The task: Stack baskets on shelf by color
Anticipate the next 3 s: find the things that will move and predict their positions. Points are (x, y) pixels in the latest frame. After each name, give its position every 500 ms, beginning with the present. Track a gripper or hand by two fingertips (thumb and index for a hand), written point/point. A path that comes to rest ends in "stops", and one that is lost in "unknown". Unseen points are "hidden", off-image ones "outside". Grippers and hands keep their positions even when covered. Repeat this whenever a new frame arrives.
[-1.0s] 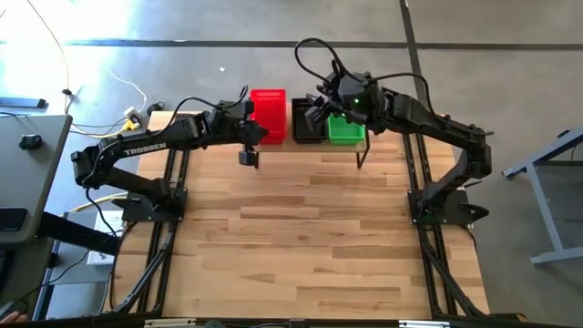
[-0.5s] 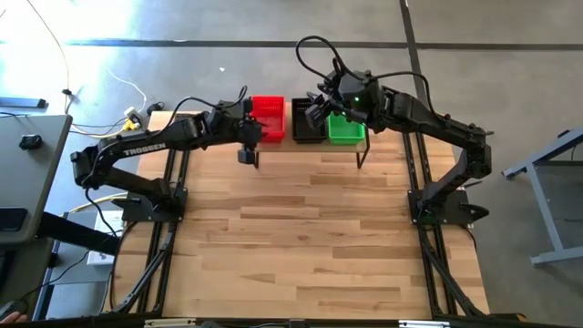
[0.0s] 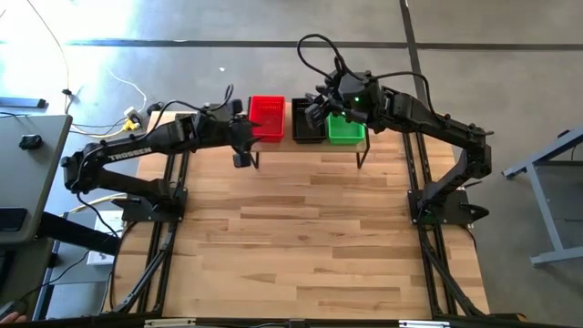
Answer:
human hand: (18, 313)/(26, 316) (5, 307)/(24, 317) stops
robot's left gripper: (262, 127)/(263, 137) (253, 147)/(255, 157) (238, 179)/(238, 188) (231, 190)/(230, 199) (231, 196)/(230, 203) stops
robot's right gripper: (307, 94)/(315, 89) (302, 110)/(310, 103) (294, 149)/(301, 142) (293, 173)/(300, 166) (332, 154)/(339, 147) (359, 163)/(362, 158) (361, 179)/(363, 174)

